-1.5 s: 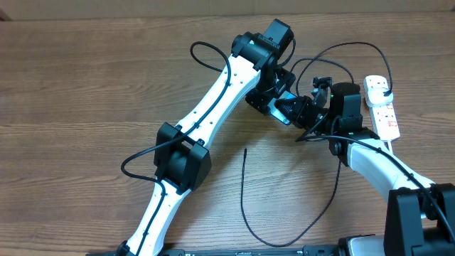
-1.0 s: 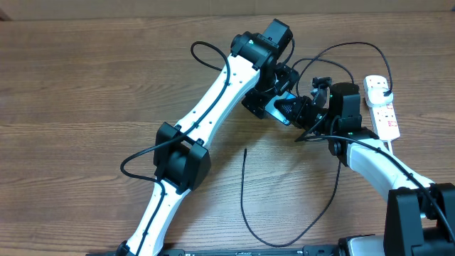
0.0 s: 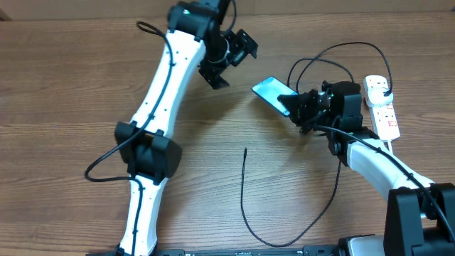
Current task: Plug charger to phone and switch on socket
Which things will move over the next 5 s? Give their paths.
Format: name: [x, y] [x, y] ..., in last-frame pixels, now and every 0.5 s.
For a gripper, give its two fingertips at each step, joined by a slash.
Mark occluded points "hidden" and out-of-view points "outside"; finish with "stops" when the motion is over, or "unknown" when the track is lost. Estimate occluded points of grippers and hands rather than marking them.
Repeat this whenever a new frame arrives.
blue Galaxy smartphone: [275, 97] [273, 79] [271, 62] [272, 60] [273, 59] [275, 56] [275, 55] stops
robot's left gripper: [229, 83]/[254, 56] [230, 67]/[254, 36] [236, 63]/[258, 30] [253, 67]/[279, 37] [256, 58]/[281, 27] [255, 56]/[279, 26] [257, 52]/[275, 29] [259, 49]/[272, 32] [262, 46]/[270, 35] [263, 43]/[268, 36] [264, 41]/[269, 35]
robot's right gripper: [280, 99]/[280, 99] [277, 73]/[277, 73] [279, 65]/[279, 65] [279, 64]/[279, 64] [279, 64]/[279, 64] [282, 60]/[282, 60] stops

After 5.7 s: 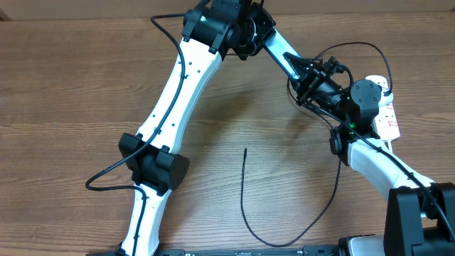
blue Galaxy smartphone: [279, 50] [280, 51] [282, 49] [286, 44] stops
robot's left gripper: [266, 37]/[272, 30] [272, 38]/[278, 31] [268, 32]/[276, 23] [271, 26]/[281, 16] [278, 24]/[288, 14] [275, 22]/[284, 12] [277, 20]/[283, 14] [278, 18]/[281, 15] [279, 18]/[281, 16] [279, 20]/[280, 18] [279, 20]/[279, 19]
robot's right gripper: [284, 58]/[284, 58] [284, 58]/[284, 59] [286, 57]/[286, 57] [291, 51]/[291, 51] [292, 49]/[292, 49] [293, 48]/[293, 48] [293, 48]/[293, 48] [293, 48]/[293, 48] [293, 48]/[293, 48] [294, 47]/[291, 51] [296, 44]/[289, 54]

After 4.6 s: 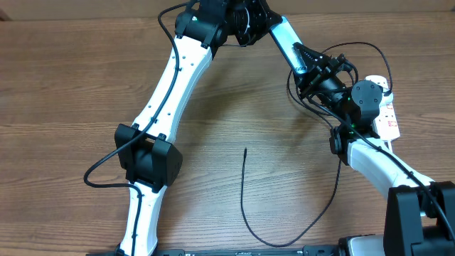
blue Galaxy smartphone: [289, 45] [289, 46] [278, 43] [274, 43] [256, 42] [227, 40] [211, 39] [200, 36] stops
robot's left gripper: [278, 20]/[280, 19] [279, 20]/[279, 20] [269, 17]/[270, 16] [264, 15]/[265, 15] [245, 9]/[246, 9] [227, 7]/[228, 7] [211, 4]/[211, 4] [201, 1]/[201, 1] stops
robot's right gripper: [295, 46]/[290, 51] [297, 44]/[288, 54] [301, 38]/[283, 60] [299, 38]/[278, 68] [294, 42]/[278, 69] [278, 61]/[277, 80] [265, 82]/[273, 93] [286, 92]/[302, 99] [306, 103]/[306, 103] [296, 99]/[318, 108] [282, 101]/[310, 112]

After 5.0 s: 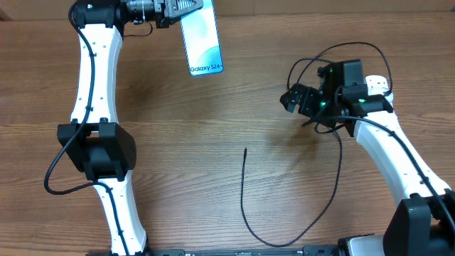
blue Galaxy smartphone: [201, 36] [201, 37] [200, 38] [200, 38] [200, 38] [200, 38] [200, 38] [200, 38] [200, 36] [191, 26] [192, 17]
black charger cable plug: [245, 154] [245, 154] [245, 154] [245, 154] [245, 154] [246, 154] [247, 155] [248, 155] [238, 144] [242, 112] [227, 87]
robot's left gripper: [201, 3]/[201, 3] [201, 3]/[201, 3] [201, 4]/[202, 4] [201, 4]/[202, 4] [201, 4]/[202, 4] [201, 4]/[202, 4] [201, 4]/[202, 4] [201, 4]/[202, 4] [202, 2]/[202, 2] outside outside
robot's right gripper: [282, 101]/[310, 112] [246, 135]/[278, 136] [241, 147]/[271, 149] [240, 152]/[267, 154] [242, 155]/[265, 157] [247, 155]/[258, 156] [246, 158]/[255, 159] [251, 161]/[251, 161] [240, 150]/[240, 150] [240, 117]/[240, 117] [225, 96]/[225, 96]

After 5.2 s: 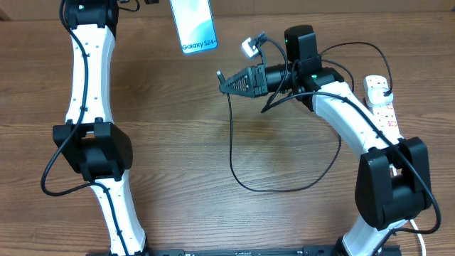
blue Galaxy smartphone: [192, 14] [193, 8] [194, 1] [196, 1] [201, 1] [206, 1] [210, 1] [209, 1] [203, 1] [196, 1] [197, 1]
black charger cable plug: [221, 77] [219, 58] [218, 39] [218, 38] [219, 38] [220, 38] [220, 39] [220, 36] [223, 30] [225, 25] [223, 31]
robot's right gripper: [222, 86]/[222, 86] [218, 63]/[218, 63] [218, 52]/[218, 52] [218, 51]/[218, 51] [218, 51]/[218, 51] [220, 50]/[220, 50] [221, 51]/[221, 51] [221, 48]/[221, 49] [224, 40]/[224, 40] [224, 38]/[224, 38] [222, 42]/[222, 42]

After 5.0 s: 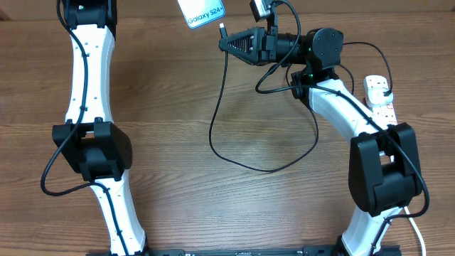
blue Galaxy smartphone: [196, 1] [201, 1] [205, 1] [208, 1] [210, 1] [211, 3] [211, 5] [206, 9] [200, 13] [204, 18] [205, 28]
black charger cable plug: [223, 31] [222, 32] [221, 34] [221, 35] [221, 36] [221, 42] [220, 47] [214, 53] [208, 56] [212, 60] [214, 68]
robot's left gripper: outside outside outside outside outside outside outside outside outside outside [209, 10]/[209, 10]
robot's right gripper: [222, 42]/[222, 42] [220, 45]/[220, 45] [220, 46]/[220, 46] [220, 47]/[220, 47] [220, 48]/[220, 48] [220, 51]/[220, 51] [223, 46]/[217, 51] [233, 46]/[227, 50] [253, 54]/[250, 67] [251, 78]/[264, 97] [269, 99]/[293, 114]

